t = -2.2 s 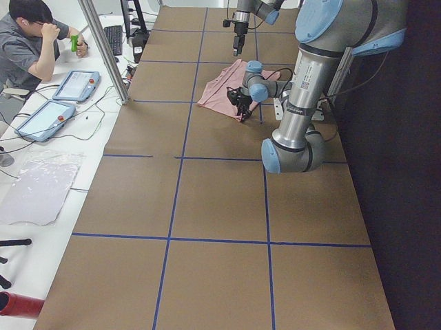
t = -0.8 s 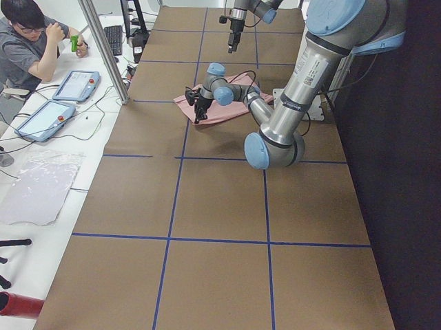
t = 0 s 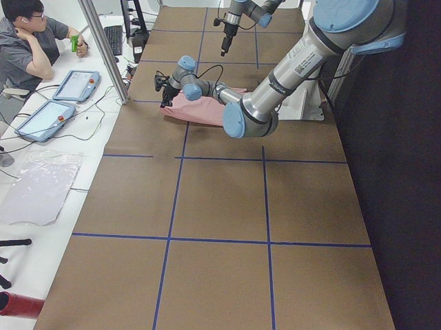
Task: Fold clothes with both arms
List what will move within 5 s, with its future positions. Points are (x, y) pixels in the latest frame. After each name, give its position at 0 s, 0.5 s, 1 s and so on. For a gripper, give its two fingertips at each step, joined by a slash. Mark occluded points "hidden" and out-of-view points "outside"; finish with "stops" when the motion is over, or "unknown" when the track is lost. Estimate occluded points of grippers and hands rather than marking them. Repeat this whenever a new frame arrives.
robot's left gripper: (163, 108)/(163, 108) (156, 114)/(155, 110) (170, 117)/(169, 104) (207, 121)/(202, 107) (248, 125)/(238, 115) (252, 126)/(242, 116) (248, 128)/(238, 119) (248, 130)/(238, 121) (247, 129)/(239, 122) (244, 128)/(241, 125) (243, 122)/(243, 122)
robot's right gripper: (222, 56)/(225, 53) (220, 57)/(224, 54) (221, 59)/(225, 55) (224, 62)/(227, 58) stops

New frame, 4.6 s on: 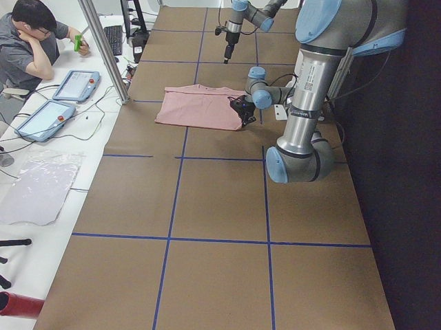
pink shirt: (202, 107) (202, 107) (202, 107) (203, 107) (203, 107) (203, 107) (203, 107) (203, 107) (204, 107) (205, 107) (213, 106)
robot's left gripper: (243, 126)/(242, 126) (244, 120)/(243, 120) (245, 117)/(244, 116) (245, 116)/(244, 116) (245, 117)/(244, 116) (245, 116)/(244, 116) (245, 116)/(244, 116) (245, 116)/(244, 116) (244, 116)/(244, 116) (246, 112)/(246, 112) (256, 108)/(256, 108)
robot's right gripper: (225, 64)/(228, 59) (226, 65)/(229, 60) (238, 77)/(243, 71) (241, 90)/(247, 83) (239, 96)/(246, 88) (239, 97)/(246, 89) (240, 97)/(247, 89) (243, 96)/(245, 93) (244, 95)/(244, 94) (245, 89)/(245, 89) (253, 85)/(253, 85)

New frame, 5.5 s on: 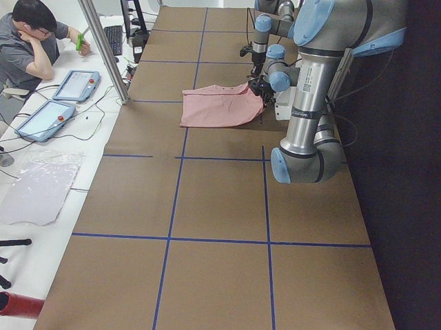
pink shirt: (220, 106) (216, 107) (212, 107) (205, 108) (200, 107) (195, 106) (190, 104) stops
robot's left gripper: (264, 107)/(264, 107) (250, 105)/(250, 104) (236, 106)/(236, 106) (206, 106)/(206, 106) (174, 116)/(173, 112) (169, 120)/(164, 107) (166, 122)/(164, 107) (165, 128)/(168, 114) (163, 163)/(173, 146) (172, 206)/(179, 185) (171, 220)/(180, 199)
robot's right gripper: (254, 83)/(255, 83) (242, 79)/(243, 79) (231, 82)/(231, 82) (209, 85)/(210, 84) (176, 84)/(178, 83) (165, 77)/(172, 72) (168, 59)/(173, 51) (184, 26)/(184, 18) (203, 9)/(201, 3) (208, 8)/(206, 2) (211, 8)/(209, 2)

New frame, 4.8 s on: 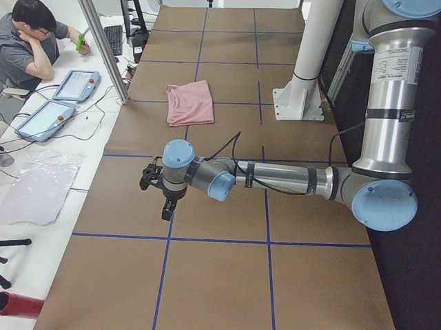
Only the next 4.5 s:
robot's left gripper: (169, 217)/(177, 196) (175, 221)/(184, 200) (185, 239)/(196, 217) (187, 242)/(198, 220) (186, 242)/(197, 219) (187, 243)/(197, 220) (190, 244)/(196, 220) stops
robot's right gripper: (210, 8)/(208, 2) (212, 8)/(211, 3) (213, 8)/(212, 2) (216, 8)/(215, 3) (218, 9)/(218, 3) stops

